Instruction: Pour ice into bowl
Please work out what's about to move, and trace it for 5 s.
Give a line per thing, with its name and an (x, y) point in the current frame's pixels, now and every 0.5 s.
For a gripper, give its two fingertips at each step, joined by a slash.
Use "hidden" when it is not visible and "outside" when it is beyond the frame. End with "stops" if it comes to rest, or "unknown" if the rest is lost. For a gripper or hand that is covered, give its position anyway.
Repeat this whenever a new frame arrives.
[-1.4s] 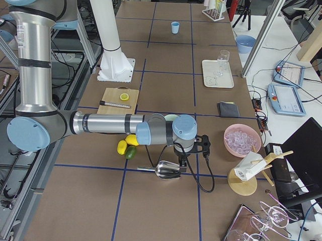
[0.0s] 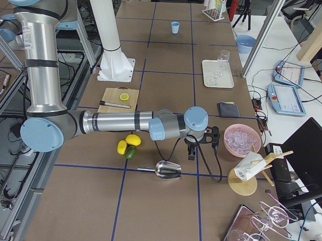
pale green bowl: hidden hidden hidden (172, 125) (172, 125) (172, 125) (171, 122) (170, 119) (175, 99) (181, 78) (179, 62)
robot's left gripper: outside (180, 1)/(178, 5) (174, 5)/(172, 8) (174, 5)/(173, 9) (174, 5)/(174, 9) (175, 5)/(174, 9) (175, 5)/(174, 9) (176, 6)/(175, 10) (173, 9)/(173, 13) (168, 16)/(168, 20) (168, 19)/(168, 24)
robot's right gripper: (192, 138)/(191, 155) (192, 130)/(191, 147) (185, 120)/(184, 135) (178, 118)/(177, 132) (172, 124)/(171, 137) (169, 129)/(168, 140) (168, 134)/(168, 136) (168, 126)/(168, 127) (172, 105)/(172, 106) (178, 84)/(178, 85) (175, 67)/(175, 67)

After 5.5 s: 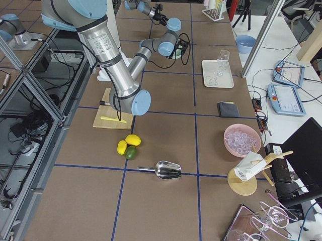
robot's left gripper: (170, 21)/(170, 26) (171, 23)/(171, 28) (172, 25)/(172, 30) (172, 25)/(172, 30) (172, 25)/(172, 30) (172, 26)/(172, 31) (173, 25)/(173, 30) (175, 24)/(175, 30) (176, 24)/(176, 30) (178, 25)/(179, 29) (182, 23)/(182, 28)
robot's right gripper: (171, 58)/(171, 58) (172, 54)/(172, 55) (173, 53)/(172, 54) (171, 54)/(171, 54) (173, 55)/(173, 56) (175, 51)/(172, 57) (174, 47)/(171, 55) (173, 46)/(169, 54) (173, 51)/(169, 59) (175, 52)/(171, 60) (175, 60)/(171, 68)

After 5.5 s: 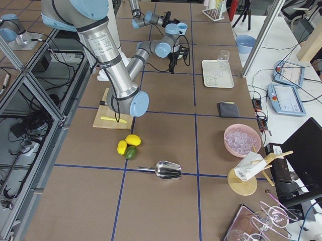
light blue cup: (182, 28) (182, 31) (183, 33) (183, 34) (182, 33) (182, 32) (182, 31) (182, 31) (180, 32) (178, 33) (177, 34)
robot's left gripper: (184, 27)/(182, 33) (185, 28)/(183, 35) (186, 31)/(183, 38) (186, 30)/(184, 38) (185, 29)/(183, 35) (184, 28)/(183, 33) (184, 29)/(182, 33) (184, 28)/(182, 33) (184, 27)/(183, 33) (181, 27)/(180, 35) (180, 30)/(178, 38)
robot's right gripper: (175, 65)/(172, 73) (175, 69)/(173, 78) stops

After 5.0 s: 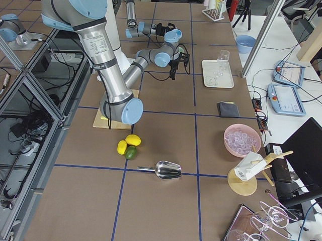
light blue cup: (177, 34) (176, 34) (176, 35) (175, 31) (174, 22) (173, 20) (173, 22) (173, 25) (174, 27) stops
robot's left gripper: (180, 30)/(178, 38) (179, 33)/(177, 39) (178, 34)/(176, 38) (178, 32)/(176, 36) (176, 20)/(174, 25) (175, 17)/(174, 21) (175, 22)/(174, 25) (175, 25)/(174, 29) stops
robot's right gripper: (176, 70)/(173, 79) (176, 70)/(173, 79) (176, 70)/(173, 79) (176, 69)/(173, 79) (175, 68)/(172, 78) (175, 67)/(172, 77) (173, 62)/(170, 72) (172, 59)/(168, 68) (172, 56)/(169, 65) stops

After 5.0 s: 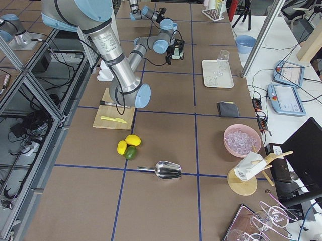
pale green bowl: (176, 53) (176, 53) (176, 53) (176, 53) (176, 53) (176, 53) (176, 53) (176, 51) (176, 48) (176, 52) (179, 61)
robot's left gripper: (175, 25)/(173, 29) (175, 23)/(173, 28) (176, 20)/(174, 25) (180, 15)/(177, 21) (184, 10)/(181, 16) (187, 4)/(185, 11) (187, 4)/(184, 11) (185, 5)/(181, 12) (184, 5)/(181, 11) (188, 1)/(185, 8) outside/(186, 3)
robot's right gripper: (172, 55)/(169, 64) (173, 56)/(170, 65) (173, 56)/(170, 64) (174, 53)/(171, 62) (176, 51)/(174, 59) (175, 54)/(173, 62) (174, 55)/(172, 62) (174, 58)/(174, 58) (174, 53)/(174, 54) (175, 59)/(175, 59) (178, 68)/(178, 68)

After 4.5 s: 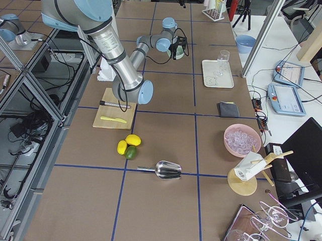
pale green bowl: (176, 52) (179, 61) (181, 74) (178, 94) (176, 115) (174, 123) (173, 128) (172, 131) hidden hidden hidden
robot's left gripper: (188, 1)/(185, 8) outside/(186, 3) outside/(183, 2) outside/(180, 1) stops
robot's right gripper: (175, 59)/(175, 59) (178, 67)/(178, 68) (183, 80)/(183, 80) (185, 101)/(185, 101) (177, 125)/(177, 126) (171, 135)/(171, 136) (172, 132)/(173, 140) (176, 136)/(178, 150) (177, 144)/(180, 160) (173, 147)/(174, 165) (173, 147)/(173, 166)

